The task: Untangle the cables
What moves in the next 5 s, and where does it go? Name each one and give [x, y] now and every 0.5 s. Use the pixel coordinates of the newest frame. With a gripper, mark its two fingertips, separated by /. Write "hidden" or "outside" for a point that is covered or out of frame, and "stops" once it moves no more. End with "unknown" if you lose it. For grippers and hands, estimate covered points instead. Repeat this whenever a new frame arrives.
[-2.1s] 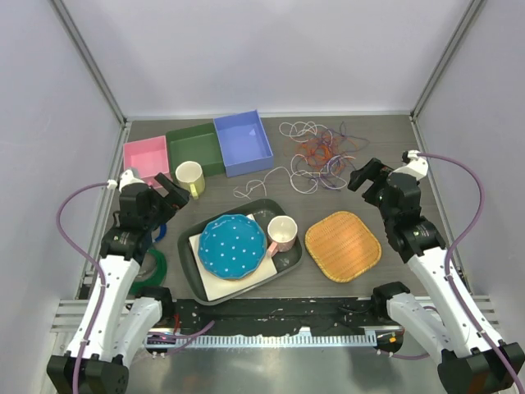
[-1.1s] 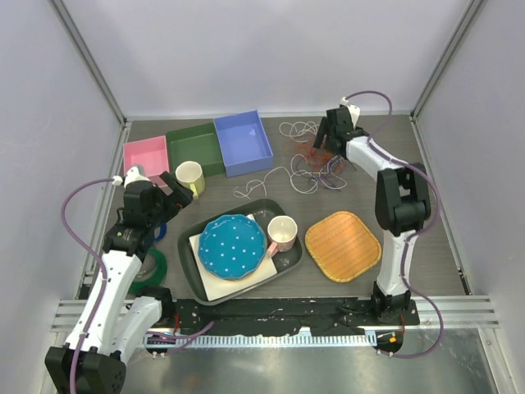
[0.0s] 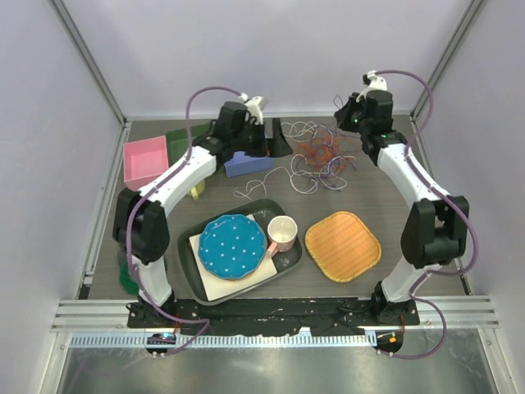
thin purple cable: [336, 123] [320, 118] [305, 121] [279, 119] [259, 116] [238, 114] [241, 132] [244, 138] stops
thin purple cable: [328, 151] [328, 151] [328, 151] [328, 151] [328, 151] [328, 151] [328, 151] [328, 151] [328, 151] [329, 148] [333, 137]
robot's left gripper: [270, 151]/[293, 152] [295, 148]/[318, 159] [300, 159]/[300, 159] [215, 101]/[216, 101] [162, 108]/[163, 108] [209, 101]/[210, 101] [217, 123]/[242, 117] [224, 132]/[251, 129] [229, 150]/[254, 148] [224, 168]/[248, 166] [219, 167]/[244, 167]
robot's right gripper: [337, 115]/[337, 115] [322, 122]/[323, 121] [322, 126]/[323, 126] [319, 125]/[341, 129] [320, 126]/[342, 128] [324, 124]/[348, 126] [325, 121]/[351, 124] [312, 144]/[332, 144] [314, 148]/[333, 143] [314, 146]/[331, 141] [321, 144]/[321, 144]

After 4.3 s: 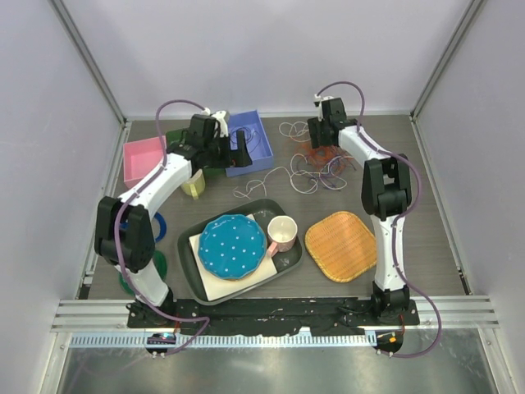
thin purple cable: [328, 151] [332, 140] [335, 130] [340, 125] [338, 134] [336, 136] [334, 139] [331, 141] [326, 130] [317, 119] [327, 113]
thin purple cable: [333, 166] [332, 161] [332, 156] [336, 156] [339, 165] [339, 168] [341, 169] stops
thin purple cable: [328, 169] [329, 164] [329, 160] [334, 159] [336, 168] [336, 170] [338, 170] [341, 169] stops
thin orange cable: [326, 153] [325, 145] [323, 138] [327, 140] [330, 153] [327, 158] [328, 161] [331, 161] [333, 164] [332, 160] [333, 158]
thin white cable: [302, 162] [303, 162] [303, 163] [305, 164] [306, 168] [307, 170] stops
robot's left gripper: [227, 163]/[251, 162] [220, 168]/[245, 168] [229, 166]/[253, 167] [272, 140]/[295, 146] [313, 152]/[334, 165] [308, 135]/[326, 145] [321, 136]/[321, 136] [311, 129]/[312, 130] [304, 108]/[305, 109] [284, 92]/[285, 92] [268, 127]/[269, 127]
robot's right gripper: [316, 144]/[334, 140] [317, 146]/[321, 144] [328, 114]/[328, 114] [348, 79]/[348, 79] [339, 95]/[340, 96] [332, 101]/[333, 101] [337, 101]/[337, 101] [352, 117]/[372, 124] [326, 140]/[344, 133] [321, 130]/[322, 129] [349, 71]/[350, 70]

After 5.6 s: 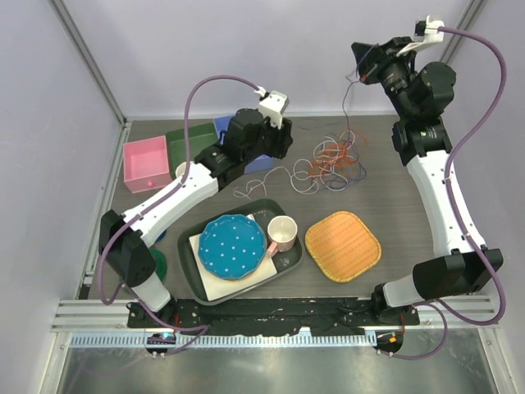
thin purple cable: [350, 107] [350, 122] [349, 138] [348, 145] [345, 148] [339, 153] [314, 137] [276, 104] [249, 122] [243, 132] [241, 137]
robot's left gripper: [278, 133]/[292, 140] [293, 150]/[314, 167] [316, 169]/[335, 179] [326, 175]/[342, 187] [330, 166]/[345, 179] [344, 149]/[346, 151] [315, 137]/[315, 137] [261, 84]/[262, 84] [239, 112]/[239, 112] [237, 125]/[238, 125] [232, 129]/[244, 130]
robot's right gripper: [355, 44]/[356, 44] [335, 102]/[335, 102] [347, 88]/[347, 88] [349, 92]/[349, 92] [345, 93]/[346, 93] [332, 97]/[333, 97] [320, 106]/[346, 108] [333, 133]/[361, 138] [362, 167]/[390, 179] [365, 174]/[393, 187] [364, 175]/[392, 188]

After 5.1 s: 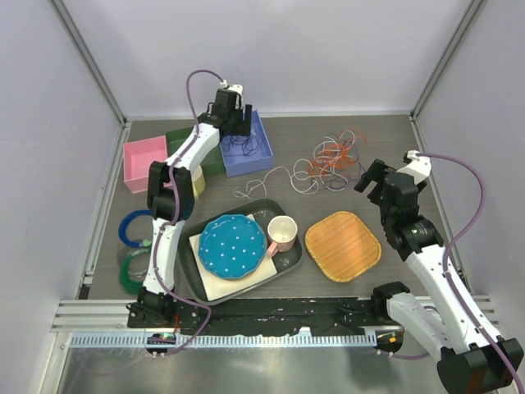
thin purple cable: [345, 167] [345, 167] [345, 167] [348, 157] [355, 117] [359, 79] [355, 90] [350, 114] [343, 129] [317, 140] [279, 137]
thin purple cable: [342, 168] [342, 168] [342, 168] [345, 160] [346, 146] [341, 134] [342, 133] [342, 145] [337, 155] [333, 160] [327, 157]
thin orange cable: [334, 157] [334, 157] [334, 157] [334, 158] [328, 169] [323, 187] [324, 194] stops
thin white cable: [311, 167] [311, 167] [311, 167] [311, 167] [312, 175] [311, 186] stops
robot's left gripper: [230, 129]/[249, 131] [237, 128]/[265, 131] [225, 179]/[254, 181] [228, 178]/[256, 179] [242, 180]/[267, 183] [250, 181]/[274, 186] [288, 145]/[309, 157] [329, 142]/[352, 157] [344, 146]/[344, 146] [321, 142]/[322, 142] [289, 91]/[290, 92]
robot's right gripper: [364, 175]/[392, 188] [342, 163]/[369, 173] [349, 180]/[356, 185] [357, 165]/[358, 165] [365, 94]/[366, 94] [382, 41]/[383, 41] [364, 73]/[365, 73] [361, 98]/[361, 98] [358, 105]/[358, 105] [363, 123]/[385, 141] [367, 172]/[391, 188]

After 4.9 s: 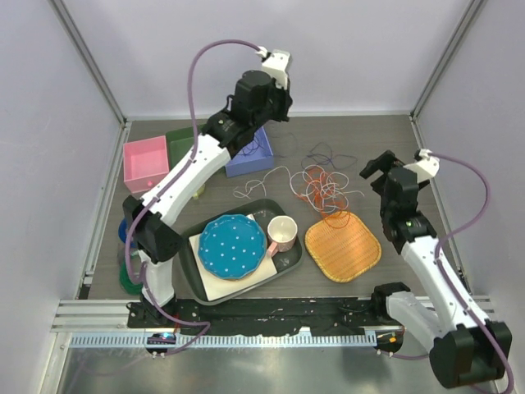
thin purple cable: [281, 138] [271, 132] [260, 125] [249, 119] [243, 110] [229, 105] [198, 103] [192, 104] [221, 106] [242, 117] [253, 119]
robot's left gripper: [293, 102]/[294, 102] [267, 61]/[268, 61] [253, 82]/[254, 82] [258, 87]/[258, 88] [252, 68]/[253, 68] [254, 55]/[255, 55] [176, 44]/[177, 44] [178, 53]/[179, 53] [219, 51]/[220, 52] [244, 82]/[245, 82] [262, 77]/[262, 78]
robot's right gripper: [371, 162]/[394, 179] [354, 185]/[378, 197] stops

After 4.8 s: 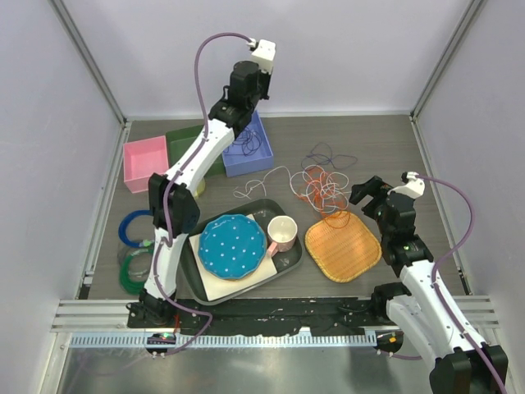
thin purple cable: [255, 118] [251, 122] [247, 136] [244, 140] [243, 140] [243, 140] [243, 140] [243, 140] [243, 140] hidden hidden
thin purple cable: [327, 157] [327, 157] [327, 157] [327, 157] [327, 157] [327, 157] [327, 157] [323, 154] [343, 78] [302, 111] [294, 120]
robot's left gripper: [262, 77]/[263, 77] [253, 89]/[254, 89] [244, 134]/[245, 134] [241, 141]/[254, 142] [231, 121]/[258, 121] [215, 170]/[244, 169] [220, 168]/[249, 167] [222, 168]/[251, 167] [243, 166]/[268, 168] [277, 140]/[292, 152] [292, 135]/[306, 143]
robot's right gripper: [355, 186]/[378, 199] [355, 186]/[378, 199] [355, 187]/[378, 199] [354, 186]/[377, 199] [336, 189]/[360, 198] [314, 168]/[339, 173] [298, 155]/[319, 158] [309, 149]/[309, 149] [341, 61]/[342, 61] [311, 97]/[312, 97] [291, 117]/[291, 117]

